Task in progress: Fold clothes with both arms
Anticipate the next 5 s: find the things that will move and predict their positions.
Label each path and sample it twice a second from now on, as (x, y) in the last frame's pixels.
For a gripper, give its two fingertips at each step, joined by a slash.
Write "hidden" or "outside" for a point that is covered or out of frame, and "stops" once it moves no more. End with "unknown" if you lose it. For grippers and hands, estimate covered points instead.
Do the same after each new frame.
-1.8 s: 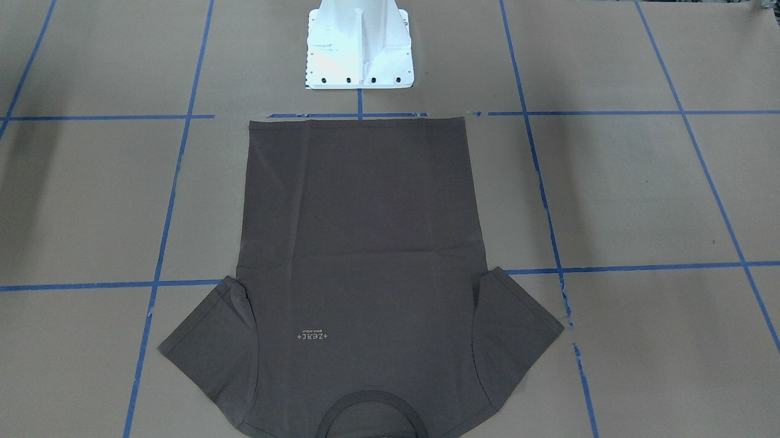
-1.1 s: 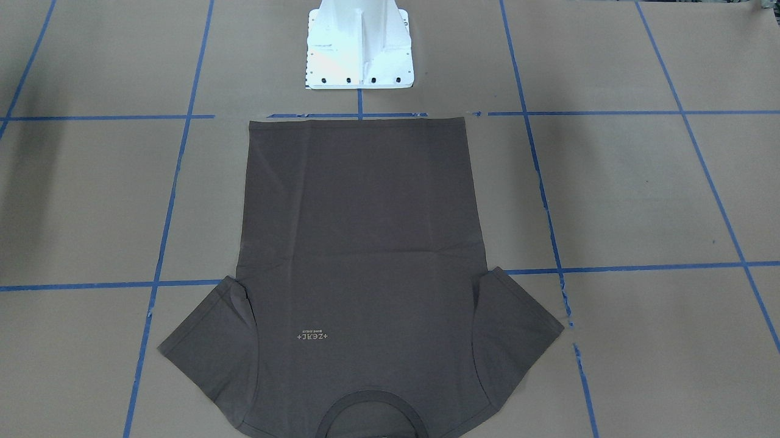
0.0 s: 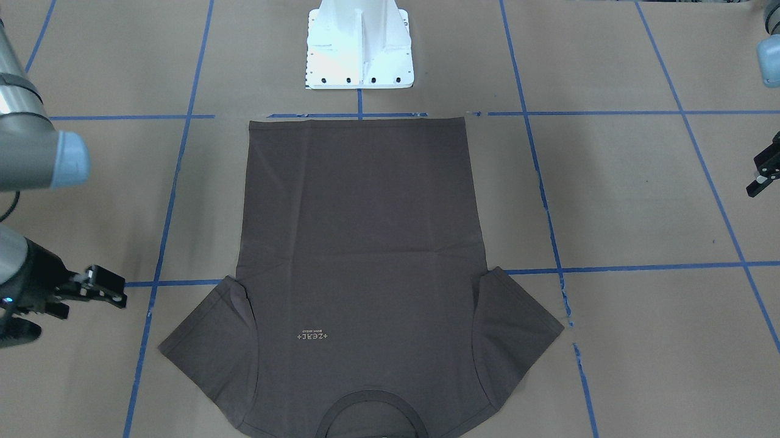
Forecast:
robot's right gripper: (125, 305)/(71, 316) (168, 351)/(116, 363) (195, 343)/(147, 353) (193, 343)/(151, 351) (179, 349)/(173, 350) (176, 351)/(173, 352) (190, 346)/(147, 354) (192, 345)/(143, 353) (186, 348)/(153, 353) (174, 351)/(172, 352) (195, 352)/(194, 353)

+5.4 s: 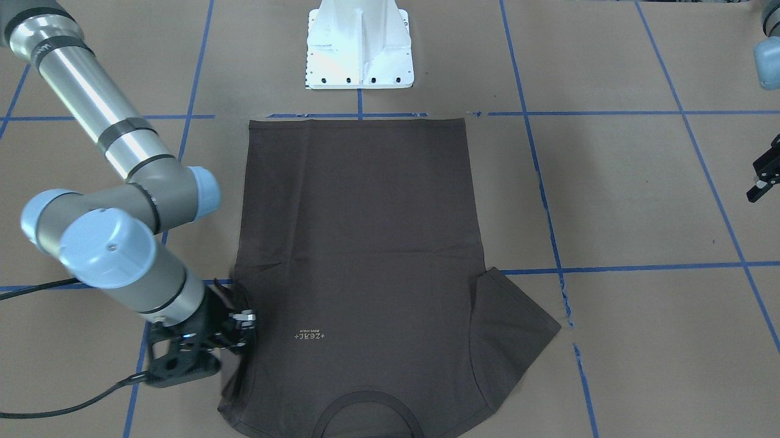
robot's left gripper: outside/(751, 202) outside/(751, 202) outside/(747, 207) (695, 253)/(644, 244) (622, 317)/(575, 317) (586, 340)/(542, 342) (575, 336)/(534, 338) (572, 335)/(532, 337) (569, 336)/(534, 337) (563, 337)/(538, 338) (559, 338)/(542, 338)
robot's right gripper: (263, 346)/(262, 346) (314, 338)/(307, 341) (337, 331)/(296, 340) (312, 281)/(257, 281) (234, 231)/(175, 230) (227, 214)/(169, 215) (232, 212)/(174, 214) stops

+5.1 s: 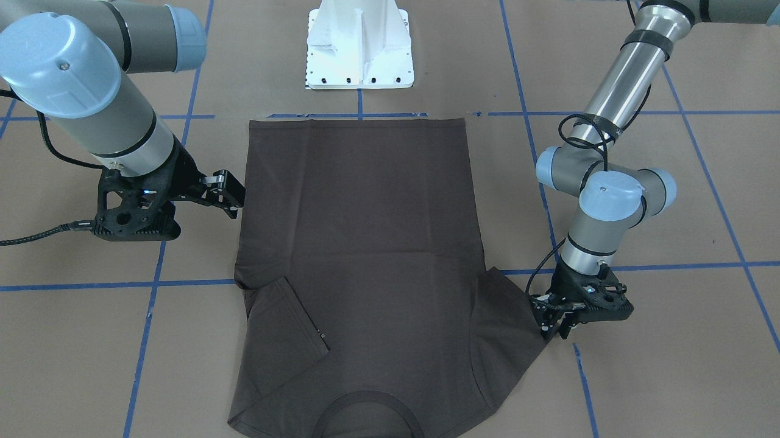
robot's left gripper: (559, 338)/(542, 338) (559, 336)/(542, 336) (560, 334)/(539, 334) (570, 330)/(537, 331) (569, 330)/(537, 331) (567, 330)/(538, 331) (564, 330)/(538, 330) (561, 330)/(539, 330) (551, 331)/(545, 331) (538, 325)/(537, 325) (475, 320)/(473, 320)

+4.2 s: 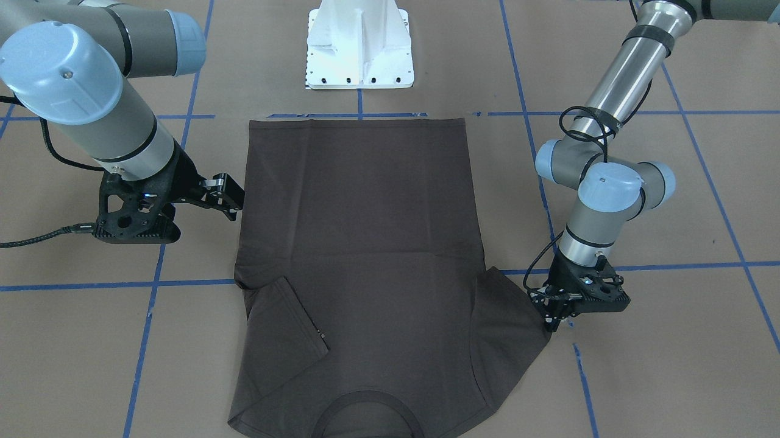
robot's left gripper: (549, 330)/(545, 330) (525, 320)/(524, 320) (445, 319)/(444, 319) (408, 319)/(406, 319) (399, 321)/(397, 321) (420, 301)/(384, 301) (466, 223)/(420, 216) (495, 165)/(453, 155) (497, 159)/(455, 149) (494, 159)/(452, 149) (490, 158)/(449, 147)
robot's right gripper: (234, 216)/(177, 217) (232, 215)/(175, 216) (230, 214)/(173, 215) (220, 220)/(166, 224) (221, 221)/(167, 225) (234, 204)/(181, 206) (277, 143)/(230, 143) (298, 107)/(257, 106) (292, 100)/(254, 101) (282, 118)/(244, 116) (276, 131)/(238, 127)

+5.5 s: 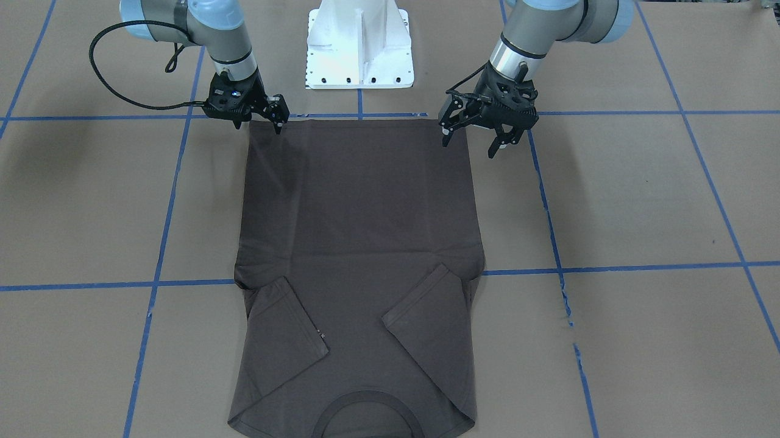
robot's left gripper: (487, 157)/(445, 146) (485, 155)/(443, 143) (484, 155)/(442, 143) (484, 156)/(442, 144) (482, 155)/(440, 143) (482, 155)/(440, 143) (482, 155)/(440, 143) (480, 155)/(438, 143) (480, 155)/(438, 144) (452, 124)/(416, 124) (455, 113)/(422, 120)
robot's right gripper: (278, 131)/(241, 127) (270, 131)/(250, 128) (266, 130)/(253, 128) (274, 130)/(237, 125) (272, 133)/(236, 127) (274, 131)/(237, 125) (270, 132)/(242, 127) (261, 129)/(256, 129) (262, 126)/(260, 126) (273, 121)/(271, 121) (275, 123)/(273, 122)

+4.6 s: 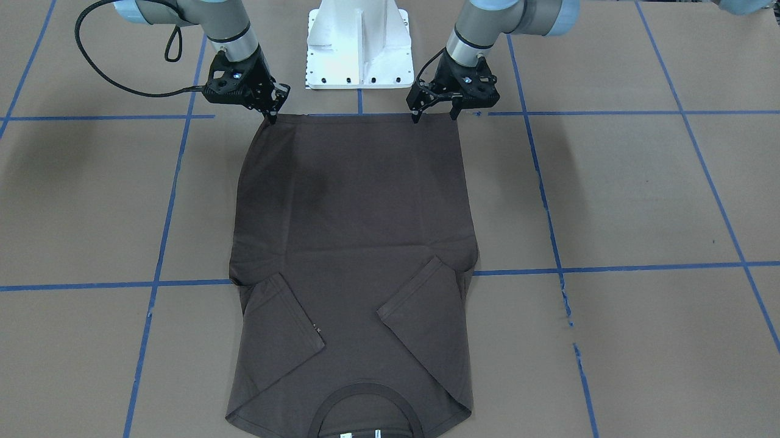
dark brown T-shirt: (352, 280) (352, 280) (352, 280) (352, 280) (352, 280) (354, 277) (356, 273) (358, 249) (360, 197) (360, 182) (361, 211)
robot's left gripper: (450, 120)/(415, 122) (457, 113)/(424, 121) (465, 113)/(433, 123) (468, 113)/(437, 123) (465, 114)/(438, 123) (454, 117)/(444, 120) (444, 112)/(442, 112) (442, 79)/(441, 80) (438, 23)/(437, 22) (441, 22)/(439, 22) (465, 86)/(464, 86)
robot's right gripper: (273, 121)/(272, 121) (277, 122)/(275, 122) (282, 121)/(280, 121) (280, 123)/(279, 123) (278, 124)/(277, 124) (278, 125)/(276, 125) (277, 123)/(275, 123) (280, 89)/(278, 90) (277, 25)/(275, 26) (268, 49)/(266, 50) (253, 123)/(251, 124)

